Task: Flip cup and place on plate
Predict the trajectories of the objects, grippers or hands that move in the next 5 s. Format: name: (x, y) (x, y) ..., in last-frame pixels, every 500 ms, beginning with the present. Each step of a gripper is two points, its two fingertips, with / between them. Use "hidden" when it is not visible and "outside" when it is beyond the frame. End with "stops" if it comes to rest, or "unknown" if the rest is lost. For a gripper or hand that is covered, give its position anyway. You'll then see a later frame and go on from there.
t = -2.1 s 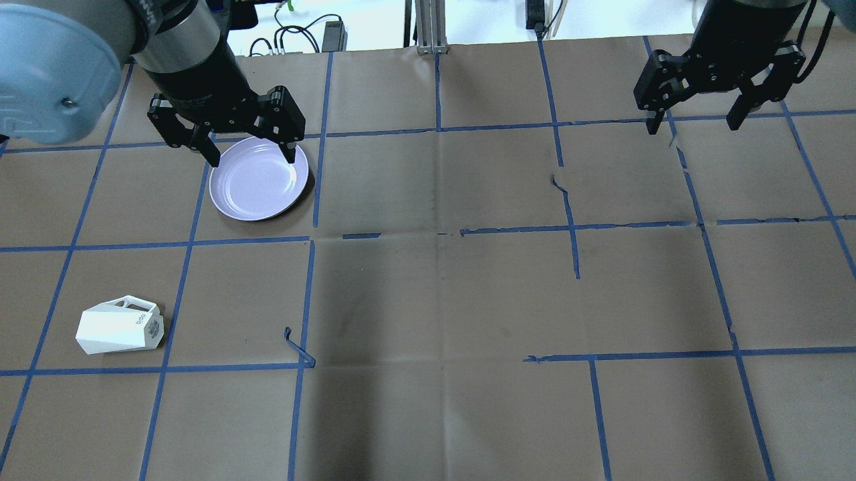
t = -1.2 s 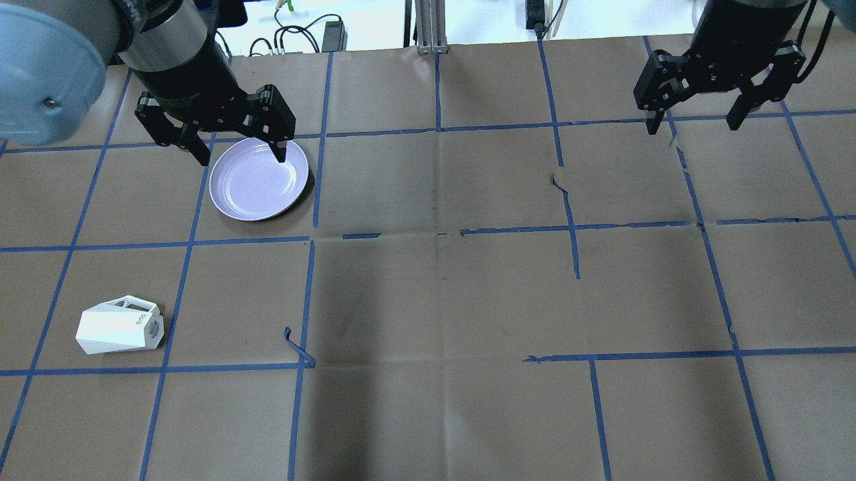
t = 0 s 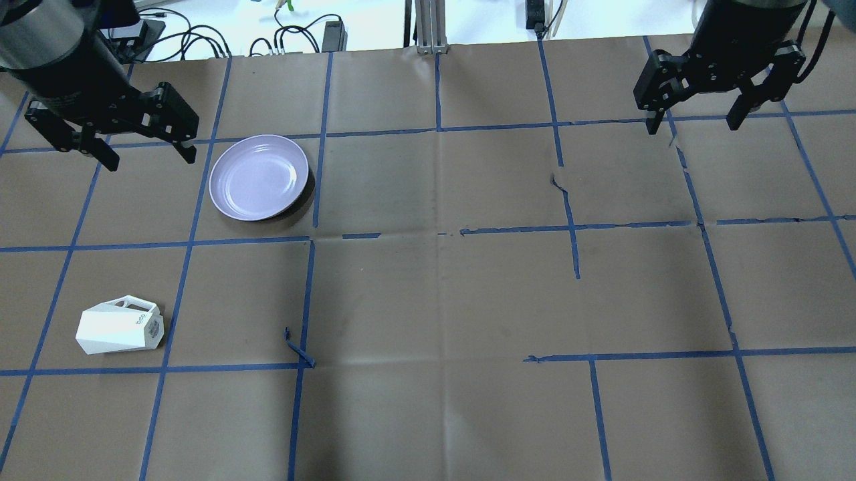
robot's left gripper: (84, 176)/(155, 168) outside/(40, 213) outside outside/(18, 251) (34, 278)/(39, 269) (53, 299)/(45, 288) (76, 311)/(58, 300) (92, 312)/(68, 299) (100, 314)/(73, 300) (107, 313)/(87, 303) (101, 310)/(96, 307)

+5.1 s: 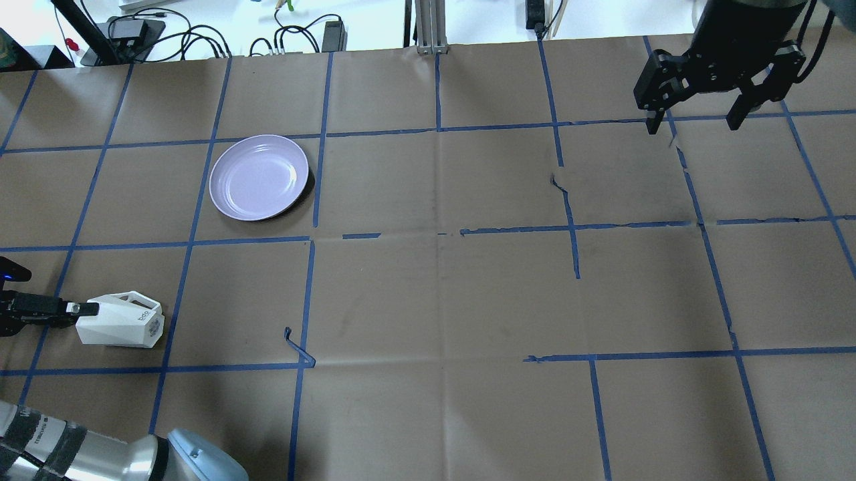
white faceted cup: (120, 321) (109, 313) (74, 283) (100, 223) (153, 170) (191, 153) (221, 149) (244, 150) (251, 160) (257, 159) (258, 158)
robot's left gripper: (99, 309)/(96, 307) (82, 294)/(81, 293) (54, 258)/(54, 257) (102, 191)/(103, 191) (164, 147)/(166, 147) (212, 113)/(213, 113) (250, 109)/(252, 110) (261, 139)/(262, 140) (264, 148)/(266, 148) (239, 137)/(273, 147) (212, 122)/(260, 137)

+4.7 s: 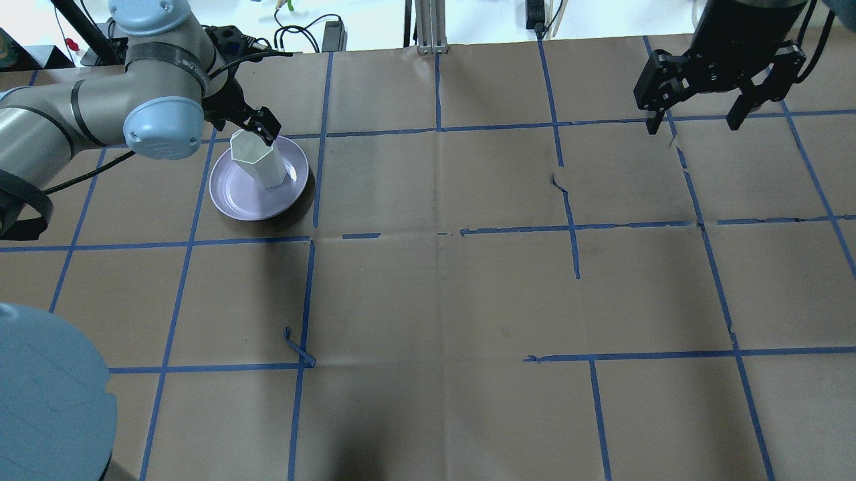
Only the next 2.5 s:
robot's left gripper: (224, 127)/(269, 141) (190, 123)/(241, 139) (148, 139)/(209, 156) (179, 145)/(244, 154) (201, 148)/(269, 151) (207, 148)/(274, 149)

